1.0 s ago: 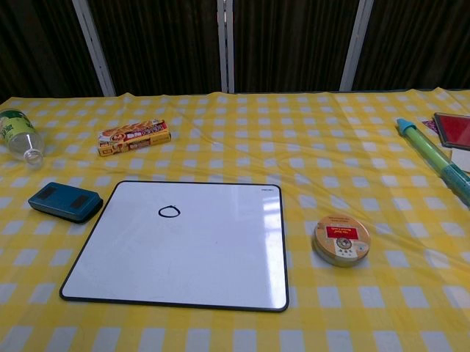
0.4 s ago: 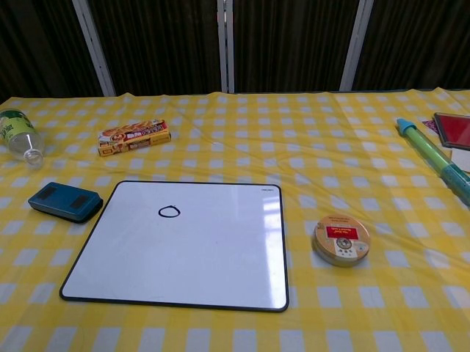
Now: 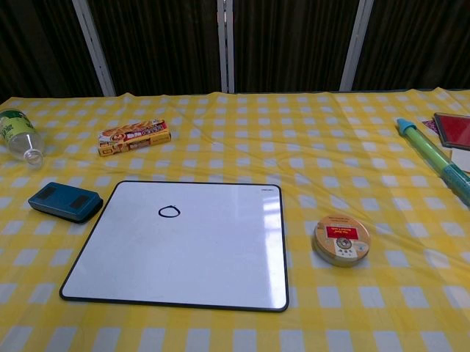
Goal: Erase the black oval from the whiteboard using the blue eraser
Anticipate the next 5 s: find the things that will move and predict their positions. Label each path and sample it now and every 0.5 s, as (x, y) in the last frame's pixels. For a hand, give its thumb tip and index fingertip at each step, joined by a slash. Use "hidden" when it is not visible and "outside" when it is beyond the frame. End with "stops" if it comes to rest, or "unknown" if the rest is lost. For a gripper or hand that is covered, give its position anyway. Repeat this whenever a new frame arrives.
blue whiteboard eraser: (66, 202) (66, 202) (66, 202) (66, 202) (66, 202) (93, 179) (150, 191) (209, 210) (188, 207) (170, 203) (209, 226)
left robot hand: outside (0, 197)/(26, 157) (22, 213)/(66, 175) (44, 217)/(82, 184) (63, 216)/(92, 191) (92, 194)/(112, 161) (148, 208)/(170, 172) (207, 227)/(229, 192) (187, 224)/(207, 191) (170, 220)/(190, 188) (206, 244)/(230, 211)

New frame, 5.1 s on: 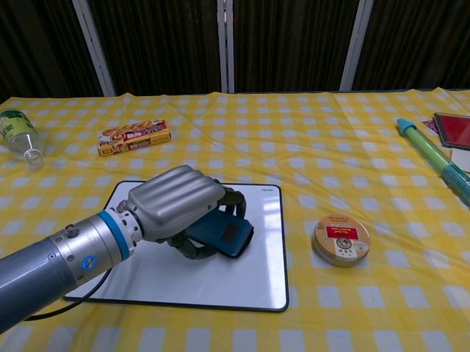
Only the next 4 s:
blue whiteboard eraser: (219, 232) (165, 205) (168, 196) (231, 215) (197, 201) (174, 196) (182, 194) (126, 161) (34, 188)
left robot hand: (215, 250)/(240, 217) (164, 221)/(186, 191) (168, 213)/(188, 181) (228, 232)/(250, 199) (196, 217)/(217, 186) (173, 212)/(194, 182) (181, 212)/(202, 180) (126, 180)/(148, 145) (30, 208)/(58, 176)

